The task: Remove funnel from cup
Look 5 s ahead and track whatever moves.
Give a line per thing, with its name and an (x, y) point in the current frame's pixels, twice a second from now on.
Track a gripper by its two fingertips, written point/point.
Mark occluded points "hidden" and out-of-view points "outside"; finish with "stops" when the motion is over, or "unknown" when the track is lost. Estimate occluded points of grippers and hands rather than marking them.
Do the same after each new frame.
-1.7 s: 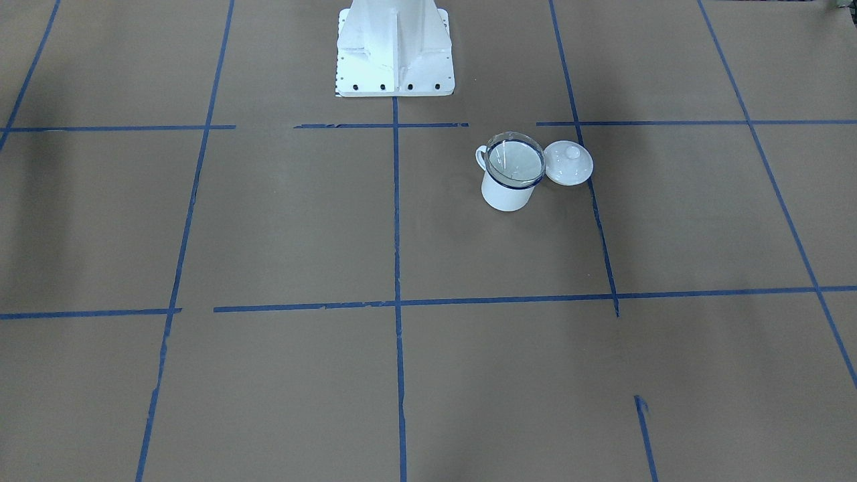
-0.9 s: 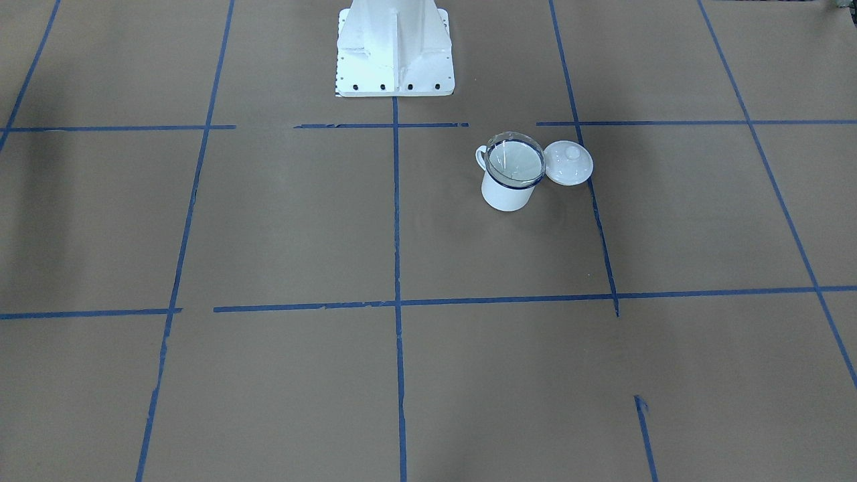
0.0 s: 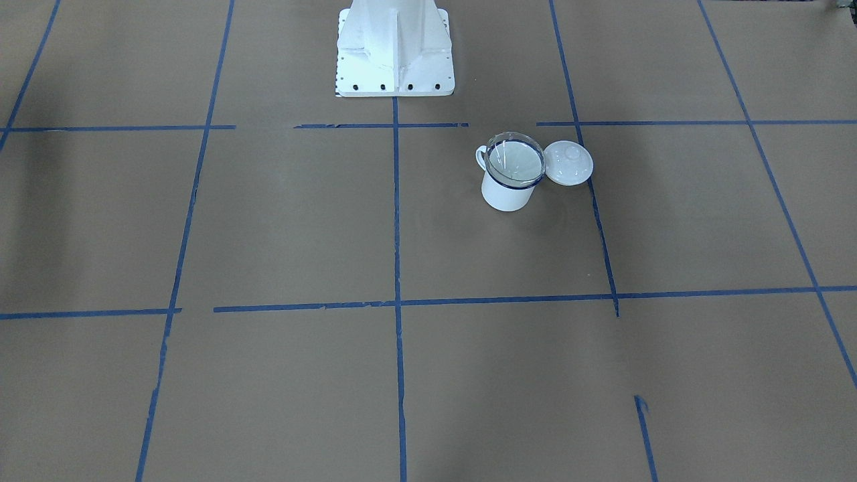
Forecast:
clear plastic funnel: (513, 167) (513, 167) (513, 167) (513, 167) (513, 167) (526, 164) (540, 161) (553, 169) (555, 270) (559, 311) (562, 352)
robot's left gripper: outside (774, 188)/(725, 183) (606, 176)/(563, 177) (516, 162)/(474, 168) (505, 165)/(470, 171) (489, 166)/(487, 166) (508, 129)/(507, 129) (534, 160)/(533, 161) (550, 284)/(549, 285) (567, 357)/(567, 358) (560, 358)/(560, 359)

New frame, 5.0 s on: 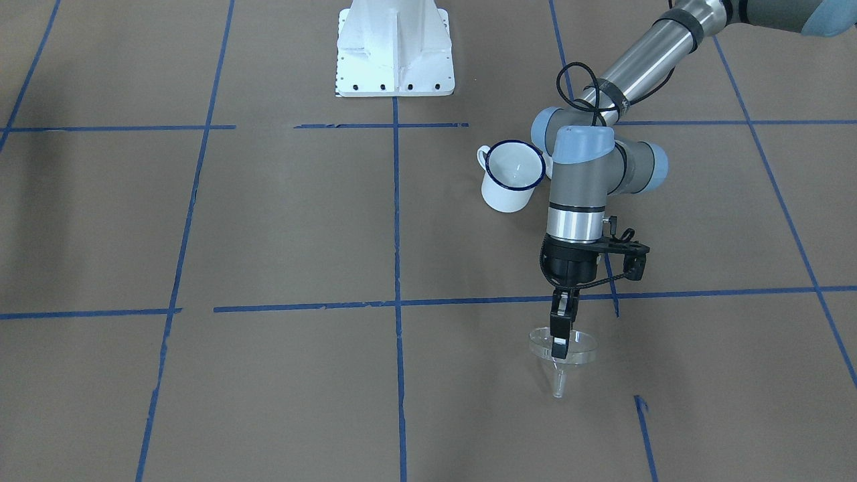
robot's left gripper: (560, 358)/(560, 359) (561, 341)/(550, 357) (582, 263)/(551, 275) (668, 161)/(623, 163) (653, 135)/(608, 134) (606, 150)/(564, 151) (596, 159)/(557, 162) (587, 157)/(553, 159) (583, 157)/(554, 158) (579, 157)/(559, 158) (580, 152)/(564, 152)

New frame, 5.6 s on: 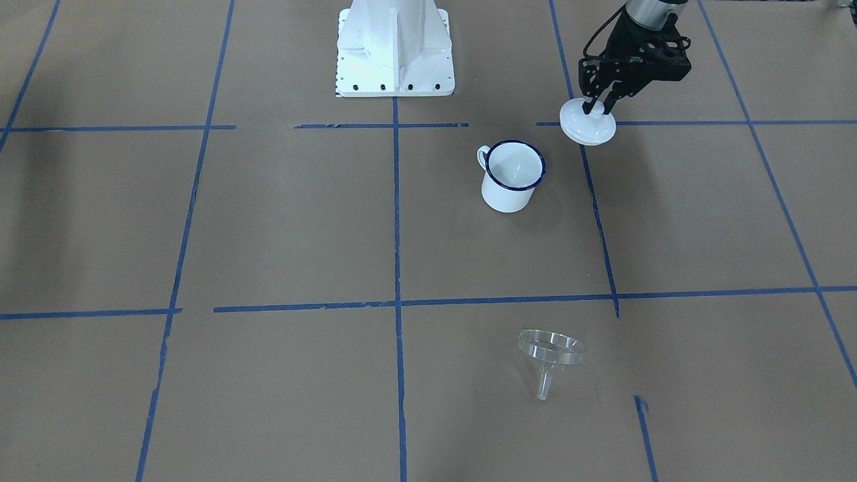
white round lid: (588, 122) (553, 137) (527, 150) (524, 156) (521, 161) stops
robot's left gripper: (601, 114)/(585, 113) (569, 123)/(552, 123) (536, 145)/(518, 146) (531, 153)/(513, 155) stops

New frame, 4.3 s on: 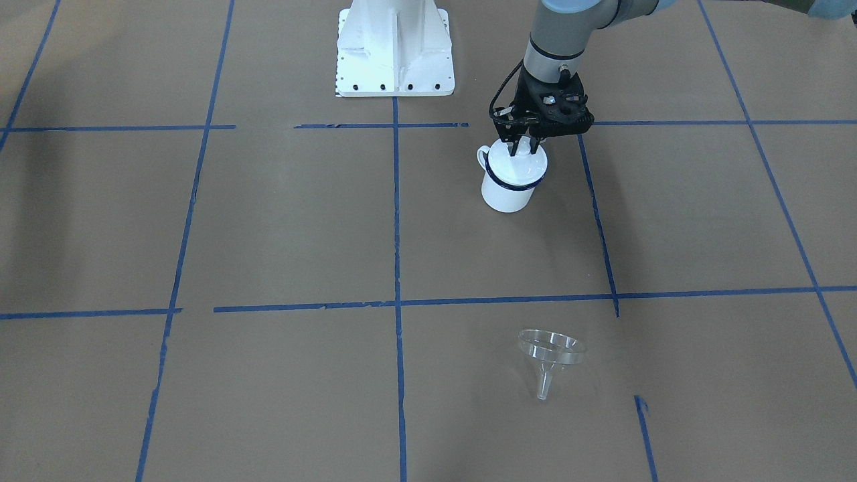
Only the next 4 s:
robot's left gripper: (529, 152)/(512, 154) (528, 151)/(511, 153) (527, 151)/(510, 152) (544, 147)/(499, 151) (600, 159)/(549, 155) (781, 165)/(722, 158) outside outside outside

